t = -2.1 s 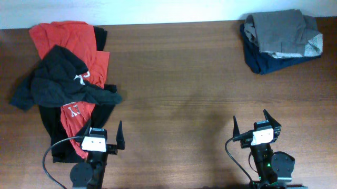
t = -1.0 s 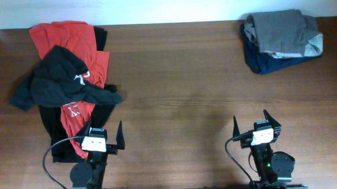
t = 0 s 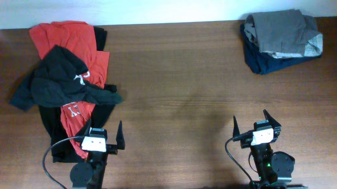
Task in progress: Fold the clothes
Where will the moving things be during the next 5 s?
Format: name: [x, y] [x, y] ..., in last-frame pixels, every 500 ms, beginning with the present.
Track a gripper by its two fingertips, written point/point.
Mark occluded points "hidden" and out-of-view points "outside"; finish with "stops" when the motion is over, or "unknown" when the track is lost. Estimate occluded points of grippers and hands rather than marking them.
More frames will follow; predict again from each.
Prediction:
dark Nike T-shirt: [61, 83] [61, 83] [61, 83] [61, 83] [61, 83] [61, 81] [80, 68] [126, 42] [171, 45] [182, 59] [194, 73]
robot's left gripper: [90, 119]/[119, 121] [89, 119]/[118, 120] [71, 109]/[104, 108] [80, 67]/[110, 68] [67, 76]/[94, 72] [66, 91]/[81, 86] [67, 40]/[68, 40] outside outside [173, 2]/[174, 2] [160, 15]/[162, 15]
robot's right gripper: [235, 117]/[263, 110] [235, 116]/[263, 109] [236, 111]/[267, 101] [229, 83]/[254, 74] [217, 79]/[233, 75] [217, 78]/[232, 75] [225, 72]/[228, 71] [235, 68]/[239, 66] [231, 61]/[240, 55] [204, 50]/[212, 41] [220, 41]/[220, 41]

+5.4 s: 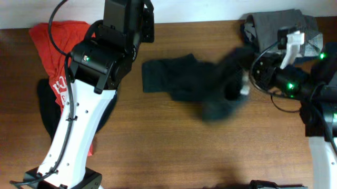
dark Nike T-shirt: [203, 84] [215, 93] [215, 93] [215, 93] [215, 93] [215, 92] [212, 88] [199, 79] [196, 74] [192, 68] [188, 65]
robot's left gripper: [131, 12]/[137, 12] [152, 32]/[158, 34] [193, 50]/[200, 60] [219, 74]/[224, 85] [226, 81]/[231, 94] [231, 79]/[234, 90] [227, 74]/[227, 74] [200, 40]/[200, 40] [198, 30]/[198, 30] [195, 19]/[195, 19] [192, 16]/[192, 16]
robot's right gripper: [244, 58]/[244, 58] [250, 68]/[250, 68] [250, 69]/[250, 69] [250, 69]/[250, 69] [250, 69]/[250, 69] [250, 69]/[250, 69] [250, 69]/[250, 69] [246, 70]/[254, 69] [237, 82]/[248, 82] [220, 90]/[232, 89] [204, 97]/[216, 94]

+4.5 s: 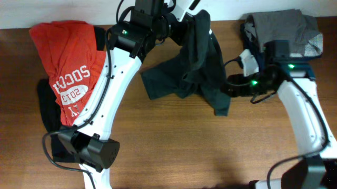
dark Nike T-shirt: [192, 68] [188, 65] [186, 64] [184, 63] [188, 56] [186, 56] [173, 74] [178, 84] [180, 89] stops
robot's left gripper: [195, 19]/[195, 19] [192, 16]/[192, 16] [190, 16]/[190, 16] [188, 16]/[188, 16] [148, 2]/[148, 2] outside [79, 40]/[79, 40] [129, 23]/[129, 23] [137, 15]/[159, 20] [123, 25]/[150, 32] [112, 49]/[142, 55]
robot's right gripper: [220, 90]/[232, 89] [204, 97]/[216, 94] [205, 95]/[216, 92] [209, 92]/[209, 92] [263, 51]/[263, 51] [311, 45]/[311, 45] [332, 71]/[333, 71] [278, 54]/[278, 54] [229, 41]/[246, 42] [230, 44]/[253, 47] [236, 71]/[263, 73]

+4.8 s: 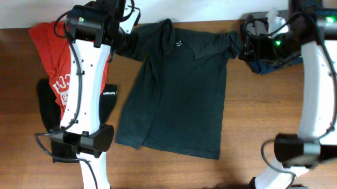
dark Nike T-shirt: [180, 90] [180, 90] [180, 90] [180, 90] [180, 90] [180, 90] [181, 90] [182, 82] [184, 64] [186, 67] [189, 75]
robot's left gripper: [113, 44]/[142, 52] [106, 85]/[136, 89] [130, 120]/[148, 124] [135, 135]/[149, 140] [134, 132]/[138, 133] [138, 122]/[138, 122] [124, 112]/[124, 112] [123, 112]/[123, 112] [113, 67]/[113, 67] [69, 5]/[69, 5] [27, 10]/[27, 10]
robot's right gripper: [240, 57]/[263, 61] [214, 103]/[239, 103] [203, 130]/[224, 131] [202, 133]/[222, 134] [202, 131]/[221, 133] [202, 132]/[220, 133] [201, 150]/[219, 151] [205, 153]/[205, 153] [230, 99]/[231, 99] outside outside

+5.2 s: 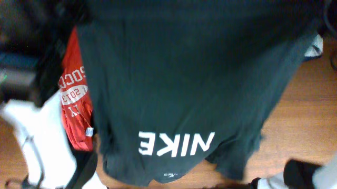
dark Nike T-shirt: [190, 79] [185, 62] [181, 46] [179, 51] [179, 72] [179, 92] [182, 98] [183, 101] stops
robot's left gripper: outside outside [84, 8]/[84, 8] [93, 43]/[93, 43] [103, 93]/[103, 93] [108, 123]/[108, 123] [118, 144]/[118, 144] [113, 145]/[124, 143] [115, 121]/[134, 118] [125, 91]/[143, 92] [128, 62]/[147, 67]
robot's right gripper: outside outside [278, 18]/[278, 18] [271, 48]/[272, 48] [268, 103]/[268, 103] [261, 143]/[261, 143] [260, 151]/[261, 151] [255, 158]/[260, 161] [248, 136]/[261, 145] [244, 95]/[264, 103] [245, 43]/[260, 47]

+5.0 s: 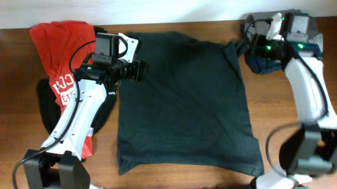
robot's right gripper: [245, 43]/[260, 47] [239, 42]/[250, 47] [239, 38]/[244, 42] [240, 40]/[240, 40] [235, 33]/[235, 33] [212, 35]/[212, 35] [202, 34]/[202, 34] [172, 49]/[185, 46] [205, 59]/[225, 59] [195, 91]/[211, 90] [197, 98]/[214, 98]

